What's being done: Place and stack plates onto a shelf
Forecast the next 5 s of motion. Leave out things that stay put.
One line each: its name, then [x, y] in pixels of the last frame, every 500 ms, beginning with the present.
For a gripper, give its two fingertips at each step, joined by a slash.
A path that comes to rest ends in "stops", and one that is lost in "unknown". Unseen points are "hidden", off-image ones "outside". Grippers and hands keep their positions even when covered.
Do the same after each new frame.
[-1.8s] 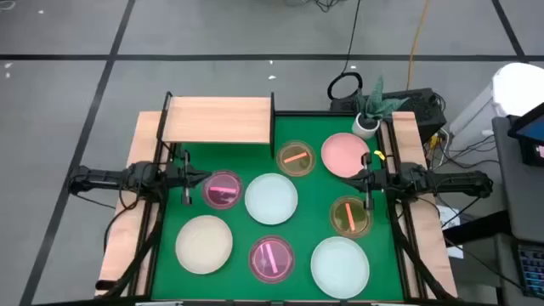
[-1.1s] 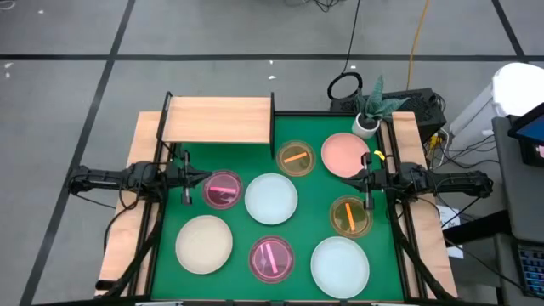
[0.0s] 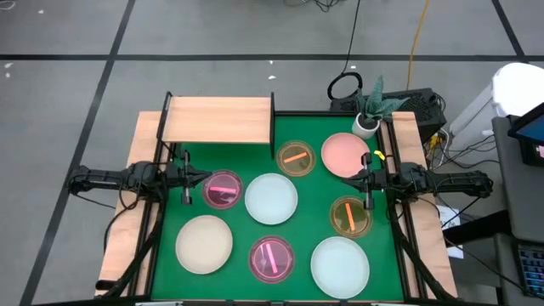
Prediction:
robot's left gripper: [212, 174]/[212, 174] [212, 174]/[212, 174] [212, 174]/[212, 174] [212, 174]/[212, 174] [212, 174]/[212, 174] [212, 174]/[212, 174] [212, 174]/[212, 174] [212, 174]/[212, 174] [209, 171]/[209, 171] [206, 165]/[206, 165] [229, 180]/[229, 180]
robot's right gripper: [340, 182]/[340, 182] [340, 182]/[340, 182] [340, 183]/[340, 183] [340, 182]/[340, 182] [340, 182]/[340, 182] [347, 175]/[347, 175] [349, 160]/[349, 160] [337, 158]/[337, 158] [325, 168]/[325, 168] [325, 172]/[325, 172] [332, 179]/[332, 179]

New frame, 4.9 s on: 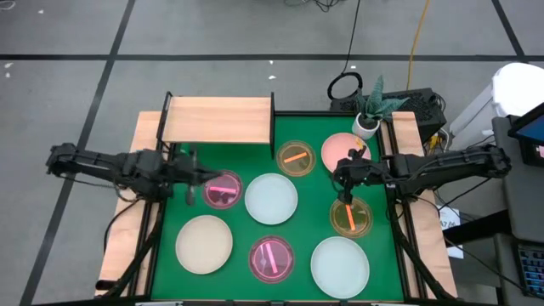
pink plate: [345, 155] [345, 155] [345, 155] [345, 154] [343, 151] [333, 146] [318, 136] [294, 126] [275, 124] [271, 135] [272, 144]
robot's left gripper: [225, 176]/[225, 176] [239, 186]/[239, 186] [242, 186]/[242, 186] [242, 186]/[242, 186] [242, 186]/[242, 186] [242, 186]/[242, 186] [242, 186]/[242, 186] [242, 185]/[242, 185] [243, 178]/[243, 179] [246, 164]/[248, 178] [255, 169]/[255, 182]
robot's right gripper: [329, 177]/[329, 177] [337, 177]/[337, 175] [335, 182]/[337, 174] [337, 177]/[338, 172] [337, 174]/[337, 173] [329, 171]/[329, 171] [318, 161]/[318, 161] [292, 154]/[292, 154] [278, 151]/[278, 151] [280, 161]/[280, 161] [283, 170]/[283, 170]

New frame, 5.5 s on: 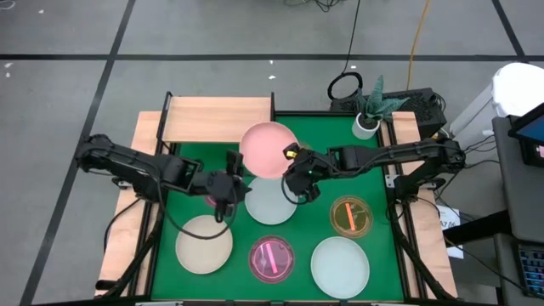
pink plate: [269, 150] [266, 156] [263, 158] [260, 159] [256, 157] [239, 140] [213, 116] [199, 115] [194, 116] stops
robot's left gripper: [255, 176]/[252, 188] [251, 174]/[248, 183] [250, 180]/[250, 181] [251, 182]/[250, 183] [245, 183]/[245, 184] [233, 166]/[233, 166] [217, 141]/[217, 142] [206, 134]/[207, 136] [205, 131]/[206, 133] [204, 133]/[205, 135] [200, 124]/[207, 133]
robot's right gripper: [283, 175]/[283, 175] [282, 181]/[282, 181] [283, 182]/[283, 181] [282, 194]/[278, 187] [295, 186]/[294, 173] [311, 189]/[311, 177] stops

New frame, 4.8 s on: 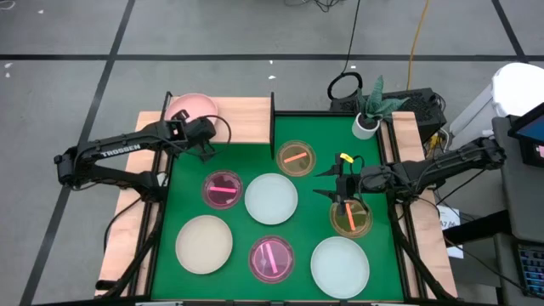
translucent orange plate: [296, 158] [296, 158] [296, 158] [296, 158] [297, 157] [302, 154] [302, 150] [300, 143] [279, 126] [256, 113] [246, 113]
robot's left gripper: [200, 129]/[205, 135] [204, 124]/[213, 133] [216, 132]/[224, 142] [225, 140]/[232, 152] [227, 145]/[234, 157] [228, 146]/[234, 158] [228, 146]/[234, 158] [230, 147]/[236, 158] [231, 152]/[237, 164] [225, 155]/[230, 168] [221, 157]/[227, 169]
robot's right gripper: [312, 189]/[312, 177] [309, 187]/[309, 175] [306, 181]/[305, 170] [307, 177]/[306, 168] [303, 173]/[302, 168] [303, 171]/[303, 171] [303, 168]/[303, 168] [301, 166]/[301, 166] [282, 148]/[282, 148] [254, 133]/[254, 133] [249, 131]/[249, 131]

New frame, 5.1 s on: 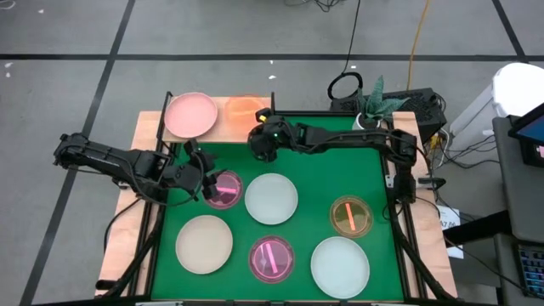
robot's left gripper: [221, 157]/[227, 169] [221, 157]/[227, 169] [221, 157]/[227, 169] [221, 157]/[227, 169] [221, 157]/[227, 169] [221, 159]/[227, 172] [224, 163]/[229, 176] [234, 184]/[237, 197] [234, 190]/[237, 203] [230, 198]/[233, 210] [229, 202]/[232, 210]
robot's right gripper: [249, 132]/[249, 132] [251, 135]/[251, 135] [252, 137]/[252, 137] [253, 135]/[252, 134] [252, 133]/[252, 129] [255, 135]/[255, 129] [285, 163]/[285, 156] [312, 171]/[313, 165] stops

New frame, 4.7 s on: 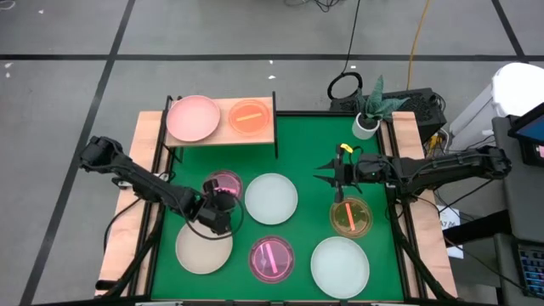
translucent pink plate: [222, 190] [222, 190] [222, 190] [222, 190] [222, 190] [219, 188] [224, 186] [239, 172] [252, 149] [252, 120] [250, 113]
robot's left gripper: [230, 199]/[234, 211] [228, 203]/[230, 209] [226, 205]/[228, 211] [224, 204]/[225, 210] [219, 204]/[220, 210] [218, 207]/[218, 207] [221, 206]/[221, 206] [234, 199]/[234, 199] [244, 167]/[244, 167] [248, 135]/[248, 135] [243, 129]/[243, 130]

